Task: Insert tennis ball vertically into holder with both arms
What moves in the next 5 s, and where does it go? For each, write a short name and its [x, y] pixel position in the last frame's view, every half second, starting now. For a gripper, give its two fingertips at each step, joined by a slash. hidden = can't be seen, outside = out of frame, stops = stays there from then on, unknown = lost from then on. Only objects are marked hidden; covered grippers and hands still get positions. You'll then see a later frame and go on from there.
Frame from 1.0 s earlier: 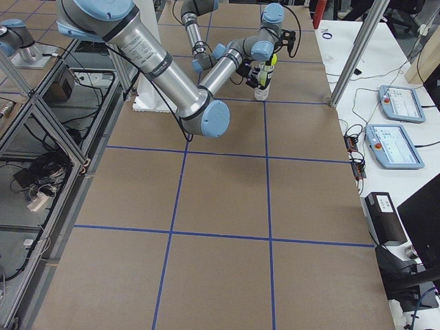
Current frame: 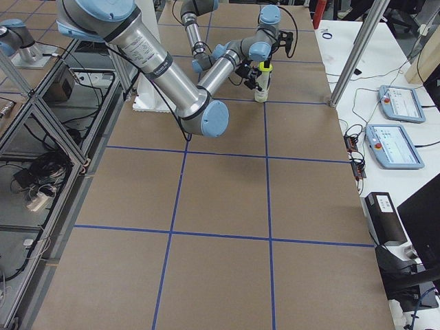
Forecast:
yellow tennis ball: [265, 66] [266, 66] [266, 66] [266, 67] [263, 83] [261, 94] [261, 94] [261, 94] [261, 94] [261, 94] hidden
robot's left gripper: [266, 80]/[261, 90] [265, 81]/[261, 91] [265, 81]/[261, 91] [265, 81]/[261, 91] [265, 81]/[261, 91] [265, 81]/[261, 91] [265, 81]/[261, 91] [263, 82]/[257, 92] [249, 82]/[243, 91] [237, 76]/[229, 85] [241, 58]/[234, 65]
robot's right gripper: [270, 52]/[268, 68] [270, 52]/[268, 68] [270, 51]/[268, 64] [268, 58]/[268, 58] [265, 65]/[265, 65] [265, 64]/[265, 64] [266, 58]/[265, 65] [272, 49]/[270, 65] [275, 45]/[273, 62] [284, 40]/[281, 58] [291, 52]/[289, 71]

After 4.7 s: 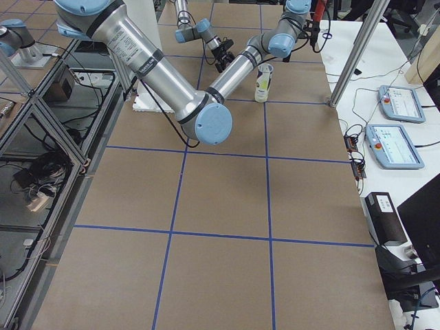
robot's left gripper: [236, 70]/[228, 78] [245, 48]/[239, 54] [256, 21]/[252, 27] [260, 2]/[259, 8] outside/[256, 2] outside outside outside outside outside outside
robot's right gripper: [288, 42]/[285, 61] [293, 64]/[291, 83] [289, 110]/[292, 129] [280, 160]/[287, 180] [260, 203]/[264, 227] [250, 214]/[251, 239] [241, 207]/[240, 232] [238, 206]/[236, 231] [240, 205]/[238, 230] stops

